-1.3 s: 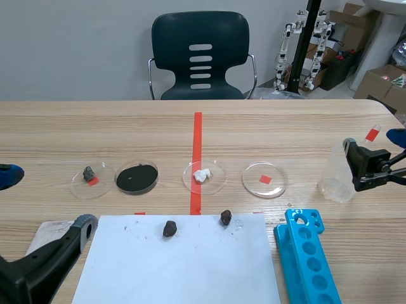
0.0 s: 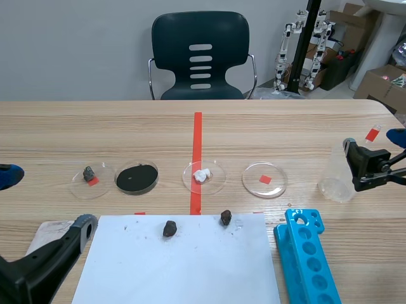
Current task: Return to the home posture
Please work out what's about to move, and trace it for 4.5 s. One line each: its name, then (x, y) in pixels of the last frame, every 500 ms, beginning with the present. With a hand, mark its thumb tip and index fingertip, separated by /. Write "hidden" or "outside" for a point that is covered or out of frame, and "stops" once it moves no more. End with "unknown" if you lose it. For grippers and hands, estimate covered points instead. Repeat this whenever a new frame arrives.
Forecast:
right robot hand: (348, 141)/(388, 134) (339, 153)/(379, 141) (332, 152)/(379, 130) (325, 184)/(377, 154) (326, 187)/(378, 157) (326, 191)/(379, 160) stops

